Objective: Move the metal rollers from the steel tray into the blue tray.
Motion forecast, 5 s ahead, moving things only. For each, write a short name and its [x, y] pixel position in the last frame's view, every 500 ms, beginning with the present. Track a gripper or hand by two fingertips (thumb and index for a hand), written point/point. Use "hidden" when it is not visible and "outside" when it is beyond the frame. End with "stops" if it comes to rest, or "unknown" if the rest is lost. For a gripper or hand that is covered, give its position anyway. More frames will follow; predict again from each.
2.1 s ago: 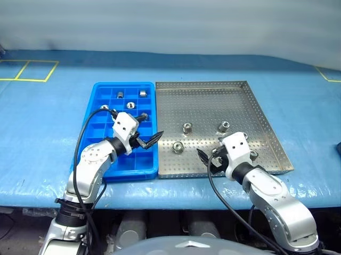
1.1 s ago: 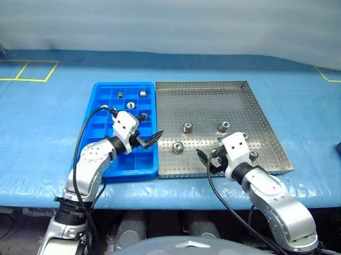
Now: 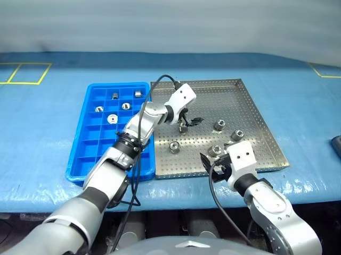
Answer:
metal roller: [183, 127] [180, 129] [179, 119] [177, 107] [166, 90] hidden hidden hidden [96, 134] [91, 137] [91, 137]
metal roller: [174, 147] [171, 147] [172, 147] [173, 147] [174, 147] hidden hidden [185, 148] [176, 147] [173, 147] [174, 140]
metal roller: [215, 151] [211, 149] [211, 150] [212, 150] [213, 150] hidden hidden [226, 157] [217, 152] [213, 150] [212, 150]
metal roller: [220, 125] [215, 124] [216, 124] [218, 124] [221, 125] [234, 131] [239, 133] [233, 131] [223, 126] [218, 124] [217, 124]
metal roller: [237, 135] [233, 133] [234, 134] [235, 135] [239, 136] [252, 144] [257, 147] [250, 143] [240, 137] [235, 135] [235, 135]
metal roller: hidden [241, 149] [243, 150] [245, 151] [249, 154] [260, 162] [264, 165] [259, 161] [251, 154] [245, 151] [244, 151]
left gripper: [188, 105]/[204, 119] [180, 123]/[192, 132] [179, 114]/[189, 122] [178, 102]/[186, 110] [161, 90]/[168, 97] [123, 109]/[131, 115] [107, 116]/[120, 122] [128, 113]/[146, 122] [173, 115]/[187, 132] [174, 136]/[180, 152] [177, 135]/[179, 145]
right gripper: [200, 153]/[224, 144] [204, 154]/[229, 147] [200, 151]/[225, 143] [196, 148]/[220, 139] [188, 146]/[211, 134] [172, 148]/[190, 132] [167, 149]/[184, 133] [180, 153]/[200, 139] [200, 159]/[224, 150] [201, 159]/[226, 151] [199, 155]/[223, 147]

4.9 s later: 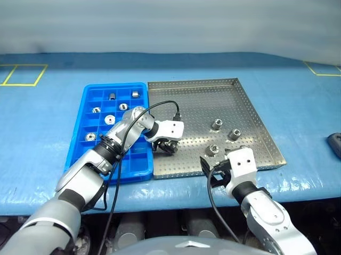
metal roller: [91, 137] [91, 137] hidden hidden hidden hidden [96, 134] [84, 140] stops
metal roller: [172, 146] [180, 118] [152, 117] [128, 128] hidden hidden hidden [102, 151] stops
metal roller: [212, 150] [213, 150] [221, 154] [232, 159] hidden hidden [218, 152] [208, 141] [200, 113] [187, 126] [187, 126]
metal roller: [217, 124] [218, 124] [227, 128] [238, 133] [237, 132] [235, 131] [223, 126] [211, 122] stops
metal roller: [234, 134] [235, 135] [245, 140] [256, 146] [254, 145] [253, 144] [241, 138] [228, 133] stops
metal roller: [244, 151] [246, 151] [254, 158] [264, 165] [262, 164] [261, 163] [251, 155] [239, 148] stops
left gripper: [176, 141]/[177, 150] [182, 112]/[186, 121] [152, 110]/[160, 118] [126, 122]/[136, 127] [138, 113]/[152, 122] [150, 103]/[168, 117] [191, 109]/[204, 127] [205, 133]/[213, 152] [204, 139]/[212, 158] [203, 138]/[211, 156] [197, 132]/[205, 146]
right gripper: [200, 156]/[225, 149] [193, 150]/[217, 140] [177, 150]/[196, 135] [159, 152]/[174, 132] [171, 152]/[189, 135] [183, 153]/[203, 138] [207, 163]/[232, 155] [218, 168]/[243, 164] [217, 166]/[243, 163] [216, 164]/[242, 160] [215, 163]/[241, 159]
human hand: outside outside outside outside outside outside outside [218, 140]/[206, 129] [206, 119]/[202, 107] [222, 123]/[218, 114] outside

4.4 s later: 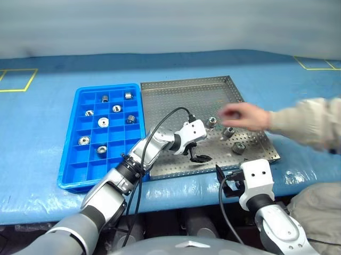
metal roller: [84, 140] [84, 140] [84, 140] [84, 140] [86, 139] hidden [126, 123] [128, 123] [125, 123] [124, 123] [101, 131]
metal roller: [102, 151] [102, 151] [102, 151] [102, 151] hidden [126, 140] [133, 138] [141, 137] [137, 137] [135, 137] [116, 143]
metal roller: [187, 126] [187, 126] [187, 127] [186, 127] [174, 107] [134, 120] [111, 137] [108, 143] [115, 146] hidden [89, 162]
metal roller: [211, 122] [211, 122] [211, 122] [211, 122] [212, 123] [229, 129] [247, 138] [256, 143] [254, 142] [253, 141] hidden
metal roller: [228, 132] [228, 132] [228, 132] [228, 132] [229, 132] [247, 141] [265, 153] [274, 159] [271, 158] [270, 157] [249, 143]
metal roller: [239, 148] [239, 148] [239, 148] [239, 148] hidden [263, 165] [272, 173] [280, 180] [278, 178] [277, 177] [258, 160]
left gripper: [204, 139]/[212, 158] [198, 133]/[206, 148] [192, 127]/[201, 139] [187, 122]/[194, 129] [174, 101]/[185, 109] [132, 114]/[146, 120] [107, 130]/[122, 135] [105, 137]/[119, 141] [112, 140]/[125, 146] [124, 122]/[144, 131] [163, 121]/[181, 135]
right gripper: [216, 164]/[242, 160] [215, 163]/[241, 159] [214, 162]/[240, 159] [213, 160]/[238, 157] [198, 147]/[223, 138] [167, 143]/[186, 127] [149, 148]/[164, 128] [148, 155]/[162, 134] [148, 156]/[162, 135] [163, 151]/[180, 133] [204, 124]/[226, 121]

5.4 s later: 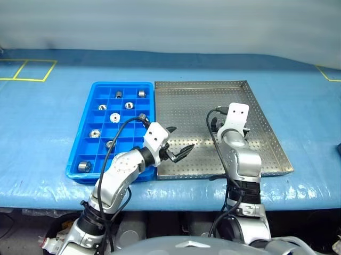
metal roller: [95, 134] [95, 133] [99, 131] [107, 128] [118, 125] [129, 121] [119, 125] [107, 129] [97, 133] stops
metal roller: [110, 145] [111, 145] [115, 143] hidden hidden [141, 135] [132, 138] [121, 141] [113, 144] stops
metal roller: [84, 167] [85, 166] [88, 163] [95, 159] [104, 153] [113, 148] [104, 153] [94, 160] [86, 165] stops
metal roller: [223, 126] [222, 126] [189, 114] [162, 106] [161, 116] [159, 127] [148, 128] [138, 130] [130, 132] stops
metal roller: hidden [245, 140] [248, 143] [255, 148] [268, 158] [281, 167] [255, 157] [223, 144] [197, 136] [196, 141] [198, 141]
metal roller: hidden [251, 155] [255, 158] [262, 165] [273, 174] [284, 184] [274, 175] [262, 165] [253, 157] stops
left gripper: [176, 127]/[194, 145] [178, 138]/[194, 156] [159, 129]/[178, 143] [142, 124]/[162, 136] [141, 124]/[162, 137] [140, 124]/[163, 137] [152, 125]/[172, 140] [163, 128]/[183, 144] [173, 130]/[191, 148] [172, 130]/[190, 147] [168, 130]/[187, 147]
right gripper: [214, 118]/[235, 118] [214, 125]/[228, 124] [183, 114]/[194, 109] [157, 107]/[167, 101] [156, 117]/[167, 110] [155, 127]/[167, 120] [180, 129]/[198, 124] [210, 138]/[230, 136] [233, 145]/[255, 146] [218, 136]/[241, 135] [198, 132]/[219, 130]

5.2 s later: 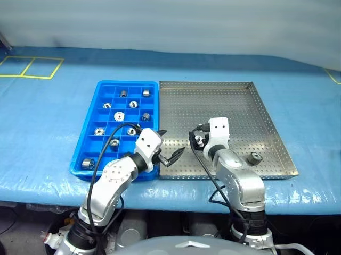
metal roller: [99, 132] [102, 130] [108, 128] [123, 123] [134, 120] [127, 121] [98, 132] [96, 133] [98, 132] [103, 130] [114, 126]
metal roller: [115, 143] [116, 143] [122, 141] [136, 137] [145, 134] [140, 135] [113, 144] [111, 145] [113, 144] [118, 142] [128, 139]
metal roller: [88, 164] [90, 162] [93, 160] hidden hidden [112, 149] [87, 164] [85, 166] [87, 164] [89, 163] hidden
metal roller: [132, 131] [134, 131] [140, 130] [153, 127] [164, 127] [157, 127] [131, 132] [129, 132] [131, 132] [135, 130] [145, 129]
metal roller: [199, 141] [198, 138] [187, 120] [158, 128] [172, 143] [165, 145] [141, 147] [140, 148] [141, 147] hidden [154, 145]
metal roller: [254, 158] [257, 160] [264, 165] [278, 177] [289, 188] hidden [254, 157] [251, 156] [244, 150] [202, 126] [154, 128]
left gripper: [167, 131]/[185, 147] [161, 130]/[181, 145] [148, 130]/[169, 143] [136, 139]/[157, 155] [145, 137]/[164, 156] [159, 137]/[178, 154] [185, 140]/[201, 164] [192, 144]/[208, 169] [183, 139]/[201, 161] [161, 127]/[181, 144] [129, 137]/[149, 152]
right gripper: [190, 133]/[210, 131] [190, 137]/[203, 133] [181, 120]/[193, 114] [151, 130]/[162, 122] [165, 142]/[177, 136] [205, 125]/[226, 122] [243, 147]/[264, 150] [241, 151]/[261, 151] [237, 147]/[251, 146] [196, 125]/[208, 120] [148, 131]/[160, 122]

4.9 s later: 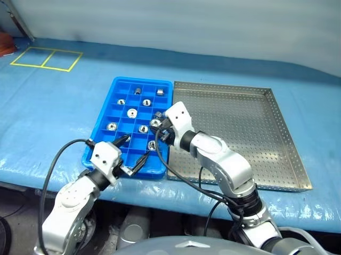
metal roller: [112, 126] [123, 123] [126, 122] [125, 122] [124, 122] [123, 122] [122, 122] [122, 123] [121, 123] [117, 124] [113, 126]
metal roller: [126, 140] [135, 137] [138, 136] [137, 136] [136, 136] [134, 136] [141, 134] [148, 132] [152, 116] hidden hidden
metal roller: hidden [110, 150] [111, 149] [110, 149] hidden hidden hidden hidden hidden hidden [98, 157]
metal roller: [143, 129] [153, 127] [156, 127] [155, 127] [154, 126] hidden [142, 124] [149, 122] [156, 104] hidden hidden
metal roller: [152, 146] [160, 144] [162, 144] [162, 144] [161, 143] [161, 144] [160, 144] [160, 144] [159, 144] [157, 144] [154, 145]
metal roller: [156, 124] [150, 142] [147, 153] [147, 155] [146, 156] [146, 156] [145, 156] [145, 156] [144, 156] [141, 157] [139, 158]
left gripper: [130, 135]/[150, 151] [126, 142]/[147, 158] [128, 142]/[148, 159] [131, 141]/[151, 158] [134, 140]/[153, 158] [135, 140]/[154, 158] [136, 140]/[155, 158] [137, 140]/[156, 158] [138, 139]/[156, 157] stops
right gripper: [150, 127]/[161, 118] [144, 145]/[155, 136] [141, 152]/[157, 141] [142, 151]/[160, 139] [143, 150]/[161, 136] [144, 149]/[162, 136] [144, 149]/[162, 136] [145, 148]/[163, 135] [146, 148]/[163, 135] stops
human hand: outside outside [283, 124]/[274, 117] [181, 127]/[177, 120] [152, 132]/[147, 124] [138, 137]/[132, 129] [146, 125]/[139, 120] [153, 125]/[145, 118] [158, 109]/[152, 99] outside outside

